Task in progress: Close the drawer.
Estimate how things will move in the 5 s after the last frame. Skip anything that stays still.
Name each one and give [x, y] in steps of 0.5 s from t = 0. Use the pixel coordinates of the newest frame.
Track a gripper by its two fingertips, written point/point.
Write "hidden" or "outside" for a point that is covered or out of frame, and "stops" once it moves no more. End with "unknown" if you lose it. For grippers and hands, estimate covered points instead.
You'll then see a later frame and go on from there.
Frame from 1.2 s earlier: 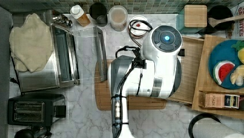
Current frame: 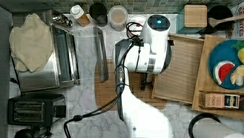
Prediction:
wooden drawer with black handle: [179, 69] [179, 69] [179, 69] [179, 69] [179, 69] [179, 69] [180, 69] [182, 70] [192, 71] [210, 73] [217, 74]
gripper: [142, 65]/[140, 63] [141, 58]/[139, 56] [140, 57]/[137, 56] [139, 54]/[136, 53] [140, 57]/[137, 56] [140, 61]/[138, 60] [146, 57]/[143, 56] [148, 58]/[146, 57] [156, 58]/[153, 58] [175, 62]/[172, 62] [186, 65]/[183, 64]

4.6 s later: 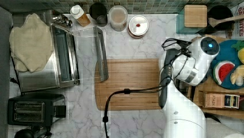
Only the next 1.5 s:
gripper: [179, 63]/[176, 63] [186, 65]/[183, 64] stops

